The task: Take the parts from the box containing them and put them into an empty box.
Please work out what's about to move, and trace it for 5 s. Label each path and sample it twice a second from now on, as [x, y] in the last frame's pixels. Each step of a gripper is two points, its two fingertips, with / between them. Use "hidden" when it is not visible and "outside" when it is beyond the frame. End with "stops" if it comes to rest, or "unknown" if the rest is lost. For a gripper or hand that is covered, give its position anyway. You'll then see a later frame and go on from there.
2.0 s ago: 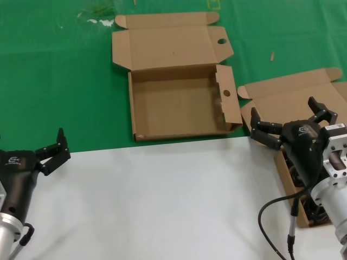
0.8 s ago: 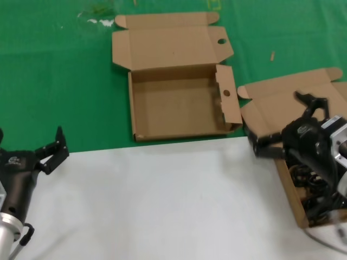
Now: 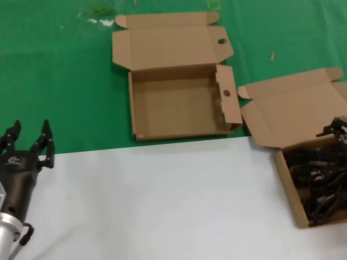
bundled black power cord: [322, 177] [322, 177] [322, 177] [322, 175] [287, 146] [251, 116] [216, 86] [196, 91] [177, 96] [170, 97] [170, 97]
robot's left gripper: [17, 123]/[44, 122] [25, 121]/[37, 121] [29, 121]/[33, 121] stops
robot's right gripper: [336, 196]/[320, 140] outside/[323, 136] outside/[328, 145] [341, 181]/[332, 161] [342, 178]/[338, 168] [325, 142]/[323, 135] [220, 90]/[218, 83] [175, 83]/[174, 77] [169, 85]/[168, 78] [167, 72]/[175, 44] [173, 85]/[191, 41]

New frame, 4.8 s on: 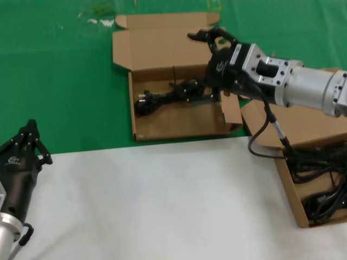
robot's left gripper: [29, 121]/[33, 121] [25, 121]/[36, 121] [15, 123]/[46, 123] [4, 127]/[54, 126] outside/[58, 128] stops
robot's right gripper: [173, 80]/[187, 45] [172, 88]/[199, 39] [179, 88]/[217, 42] [195, 89]/[241, 53] [220, 95]/[271, 71] [250, 109]/[305, 97] [257, 113]/[312, 103] stops

